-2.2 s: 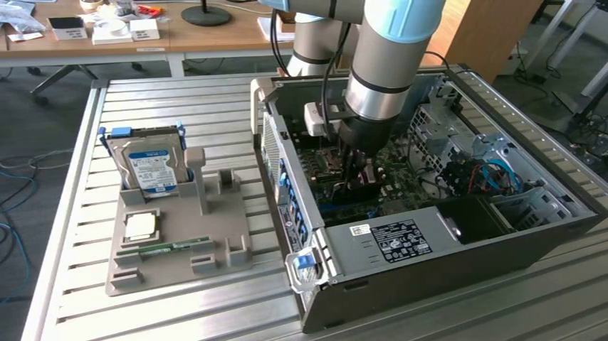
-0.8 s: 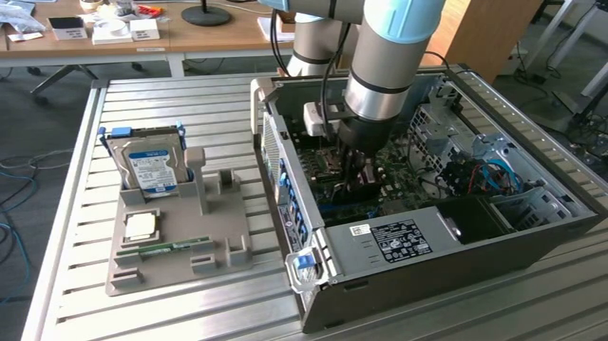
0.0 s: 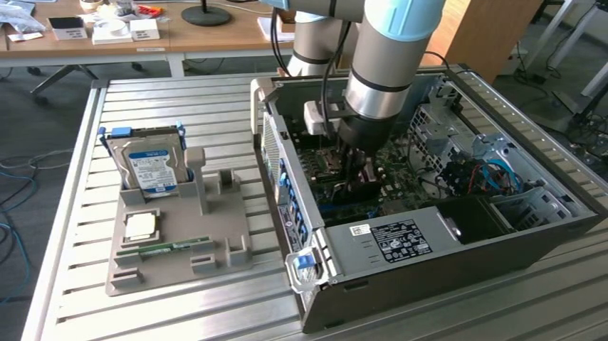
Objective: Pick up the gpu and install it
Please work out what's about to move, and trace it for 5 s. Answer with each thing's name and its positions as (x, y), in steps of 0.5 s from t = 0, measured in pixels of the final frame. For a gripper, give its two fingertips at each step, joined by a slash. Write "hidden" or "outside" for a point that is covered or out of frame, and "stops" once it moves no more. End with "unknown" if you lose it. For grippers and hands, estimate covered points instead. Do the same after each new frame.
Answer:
gripper: (343, 177)/(348, 192) (345, 173)/(350, 188) (346, 169)/(351, 183) (348, 165)/(353, 179) (349, 162)/(354, 176) stops

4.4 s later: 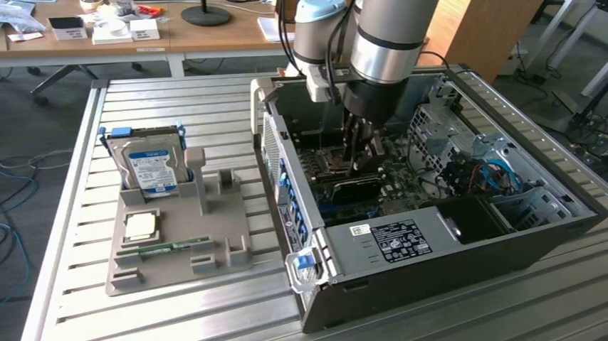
gripper: (348, 159)/(353, 173) (348, 159)/(354, 173) (351, 157)/(357, 171) (354, 156)/(360, 170) (355, 151)/(362, 165) (356, 150)/(362, 164) (355, 150)/(362, 164) (355, 150)/(362, 164) (355, 150)/(362, 164) (358, 156)/(359, 158) (358, 158)/(358, 159)

